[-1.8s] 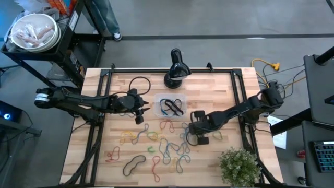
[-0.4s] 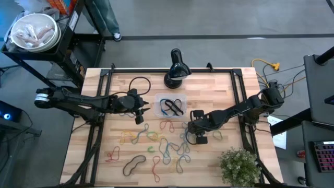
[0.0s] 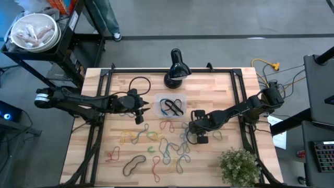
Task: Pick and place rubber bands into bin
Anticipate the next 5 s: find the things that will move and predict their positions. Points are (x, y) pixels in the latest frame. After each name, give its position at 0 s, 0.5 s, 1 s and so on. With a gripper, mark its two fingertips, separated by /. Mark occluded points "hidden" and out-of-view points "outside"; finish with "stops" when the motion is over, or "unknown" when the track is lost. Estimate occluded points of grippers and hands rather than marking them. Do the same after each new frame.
blue rubber band: hidden hidden hidden hidden hidden (179, 112) (175, 109) stops
robot's left gripper: (148, 103)/(150, 107) (148, 103)/(150, 107) (148, 103)/(150, 107) (148, 103)/(150, 107) (148, 103)/(150, 107) (149, 103)/(150, 107) (149, 103)/(150, 107) (148, 103)/(149, 107) (142, 106)/(143, 110) (136, 108)/(137, 112) (134, 105)/(135, 109)
robot's right gripper: (195, 129)/(195, 128) (195, 128)/(195, 126) (195, 129)/(195, 127) (195, 128)/(195, 127) (194, 126)/(194, 126) (179, 112)/(179, 112) (177, 99)/(177, 99) (175, 103)/(176, 100) (176, 110)/(176, 107) (177, 125)/(177, 122) (180, 130)/(180, 128)

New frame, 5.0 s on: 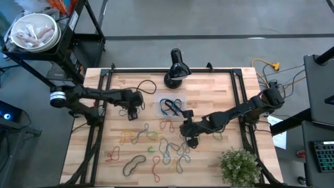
grey-blue rubber band: (129, 112) (129, 112) (129, 112) (130, 112) (132, 110) (139, 105) (148, 103) (155, 103) (160, 104) (165, 106) (167, 106)
robot's left gripper: (134, 105)/(135, 109) (133, 109)/(134, 112) (133, 111)/(133, 111) (137, 106)/(137, 106) (139, 103)/(139, 103) (139, 97)/(139, 97) (146, 98)/(146, 98) (154, 98)/(154, 98) (163, 97)/(163, 97) (165, 98)/(165, 98) (164, 99)/(165, 102)
robot's right gripper: (180, 130)/(180, 128) (181, 130)/(181, 128) (182, 131)/(181, 129) (182, 131)/(182, 129) (185, 128)/(184, 126) (189, 124)/(189, 122) (191, 123)/(192, 120) stops

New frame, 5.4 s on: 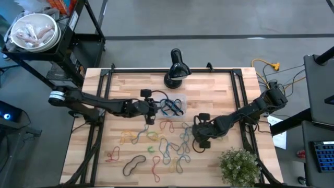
robot's left gripper: (160, 102)/(160, 106) (153, 106)/(154, 109) stops
robot's right gripper: (198, 132)/(198, 130) (203, 130)/(203, 128) (201, 130)/(200, 128) (201, 132)/(200, 130) (201, 133)/(201, 131) (200, 134)/(200, 132) (203, 131)/(203, 131) (199, 125)/(199, 125) (189, 111)/(189, 111) (181, 99)/(181, 99) (177, 96)/(177, 96)

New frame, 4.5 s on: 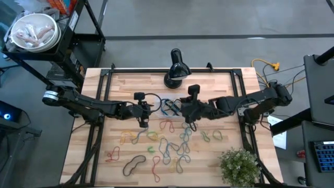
pale yellow rubber band: (178, 109) (176, 107) (174, 106) (170, 106) stops
robot's left gripper: (153, 106)/(154, 109) (153, 106)/(154, 109) (154, 106)/(154, 109) (154, 105)/(155, 109) (154, 106)/(155, 109) (154, 106)/(155, 109) (147, 115)/(147, 119) (137, 128)/(137, 132) (135, 134)/(135, 138) (134, 134)/(133, 137) (134, 132)/(134, 132)
robot's right gripper: (181, 99)/(181, 99) (177, 96)/(177, 96) (175, 98)/(175, 98) (171, 102)/(171, 102) (171, 106)/(171, 105) (172, 109)/(172, 104) (173, 116)/(172, 112) (176, 122)/(176, 118) (179, 125)/(178, 122) stops

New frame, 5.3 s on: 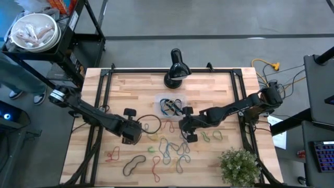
bright yellow rubber band: hidden hidden (159, 109) (166, 107) (170, 106) stops
robot's left gripper: (136, 126)/(136, 126) (145, 114)/(145, 114) (158, 102)/(158, 102) (164, 94)/(164, 94) (169, 98)/(169, 98) (171, 101)/(171, 101) (171, 100)/(171, 105) (157, 107)/(157, 112) (149, 110)/(149, 115) stops
robot's right gripper: (181, 127)/(181, 125) (183, 131)/(183, 129) (185, 133)/(185, 131) (186, 132)/(186, 131) (187, 132)/(186, 131) (187, 132)/(187, 130) (187, 132)/(187, 130) (197, 133)/(197, 131) (202, 134)/(202, 132) stops

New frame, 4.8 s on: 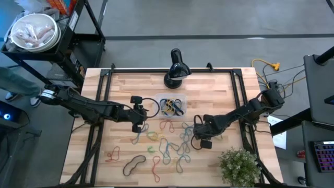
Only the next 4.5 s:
robot's left gripper: (149, 111)/(148, 116) (149, 111)/(148, 116) (148, 111)/(148, 116) (148, 111)/(148, 116) (148, 112)/(148, 117) (148, 112)/(148, 117) (148, 115)/(148, 120) (149, 125)/(148, 130) (151, 128)/(151, 133) (151, 130)/(151, 134)
robot's right gripper: (203, 135)/(203, 133) (201, 133)/(201, 133) (188, 127)/(188, 127) (179, 107)/(179, 107) (176, 101)/(176, 101) (175, 105)/(175, 104) (175, 109)/(175, 105) (175, 119)/(174, 116) (179, 127)/(179, 125) (182, 128)/(182, 126)

